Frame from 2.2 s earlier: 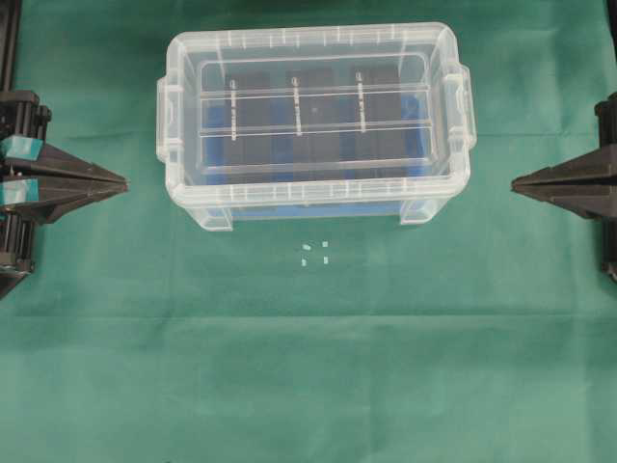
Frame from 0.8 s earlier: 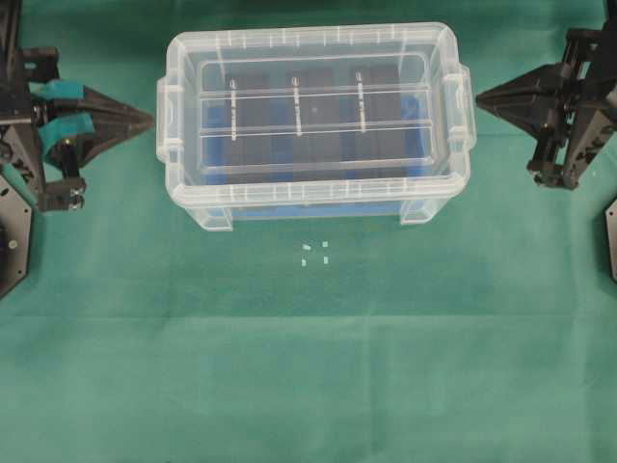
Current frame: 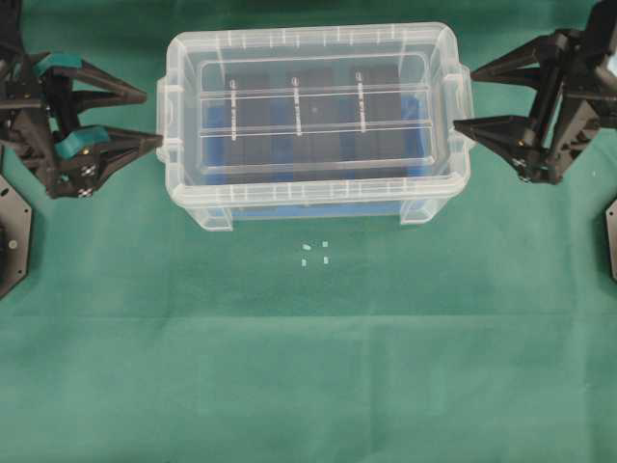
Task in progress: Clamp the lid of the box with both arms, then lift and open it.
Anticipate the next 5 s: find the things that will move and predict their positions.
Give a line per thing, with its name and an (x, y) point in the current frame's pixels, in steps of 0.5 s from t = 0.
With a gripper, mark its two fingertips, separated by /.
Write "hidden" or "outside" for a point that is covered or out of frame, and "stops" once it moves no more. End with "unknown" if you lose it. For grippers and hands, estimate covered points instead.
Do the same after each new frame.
robot's left gripper: (141, 92)/(162, 148) (158, 96)/(187, 137) (162, 102)/(189, 127) (163, 101)/(170, 106) (175, 108)/(186, 116) (149, 108)/(191, 124) (155, 102)/(197, 116) (155, 104)/(183, 114) (155, 97)/(183, 107) (142, 85)/(169, 95) (142, 86)/(169, 98)
robot's right gripper: (461, 119)/(485, 70) (446, 109)/(477, 77) (449, 99)/(467, 83) (449, 97)/(467, 81) (451, 100)/(470, 83) (452, 100)/(471, 81) (451, 99)/(470, 80) (451, 104)/(469, 84) (462, 109)/(473, 97) (475, 94)/(477, 91) (496, 88)/(506, 78)

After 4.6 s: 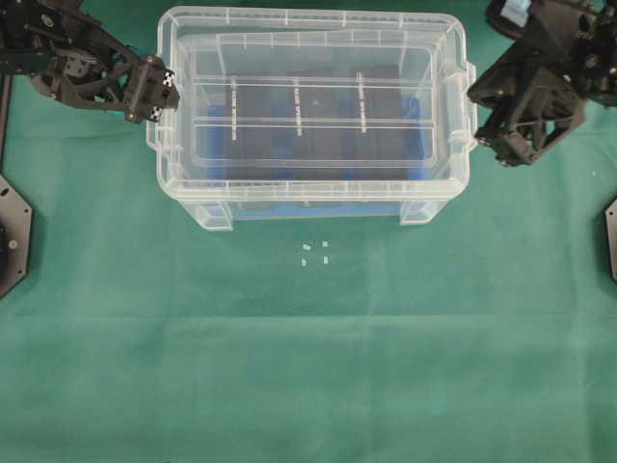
robot's left gripper: (142, 86)/(169, 96) (142, 86)/(168, 97) (142, 86)/(168, 97) (155, 93)/(155, 94) (153, 106)/(153, 106) (150, 87)/(194, 104) (141, 98)/(194, 117) (150, 99)/(192, 113) (156, 100)/(187, 110) (160, 87)/(187, 96) (155, 84)/(183, 93)
robot's right gripper: (480, 92)/(482, 89) (487, 93)/(508, 72) (449, 97)/(492, 71) (448, 96)/(480, 80) (451, 94)/(482, 79) (453, 91)/(482, 74) (454, 91)/(483, 73) (454, 91)/(483, 72) (454, 92)/(482, 74) (473, 74)/(475, 73) (477, 67)/(479, 65)

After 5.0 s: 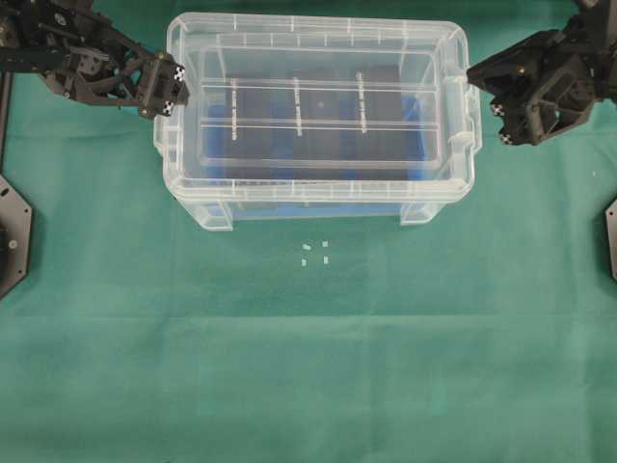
clear plastic lid: (321, 104) (320, 103) (318, 103) (318, 103) (321, 103) (322, 101) (321, 103) (312, 113) (319, 145) (319, 176) (318, 203)
robot's left gripper: (155, 84)/(183, 93) (154, 82)/(181, 91) (153, 82)/(180, 91) (153, 82)/(180, 92) (153, 83)/(180, 92) (155, 85)/(182, 96) (154, 90)/(180, 101) (144, 95)/(169, 105) (149, 117)/(172, 127) (152, 150)/(174, 163) (156, 171)/(178, 185)
robot's right gripper: (476, 67)/(479, 65) (496, 78)/(499, 77) (460, 91)/(502, 66) (463, 86)/(503, 64) (443, 100)/(481, 83) (456, 86)/(486, 74) (460, 77)/(487, 64) (454, 88)/(482, 73) (451, 124)/(477, 108) (445, 166)/(470, 146) (434, 202)/(459, 178)

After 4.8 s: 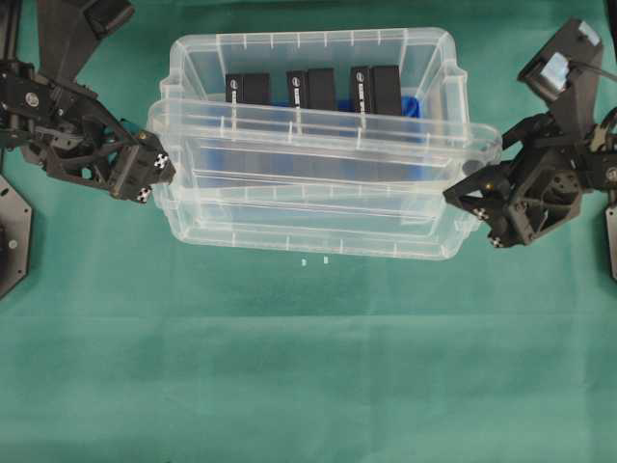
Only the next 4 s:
clear plastic lid: (319, 194) (317, 214) (315, 234) (324, 255) (334, 276) (340, 283) (340, 262) (340, 242) (386, 311)
robot's left gripper: (153, 159)/(175, 172) (155, 177)/(177, 189) (166, 217)/(166, 217) (167, 233)/(167, 233) (162, 258)/(162, 258) (159, 253)/(159, 253) (160, 222)/(160, 222) (156, 195)/(156, 195) (158, 160)/(158, 160)
robot's right gripper: (439, 187)/(465, 165) (433, 203)/(458, 182) (424, 233)/(447, 214) (422, 241)/(443, 221) (432, 271)/(445, 249) (440, 281)/(445, 253) (435, 269)/(439, 238) (435, 248)/(440, 217) (437, 243)/(453, 152)

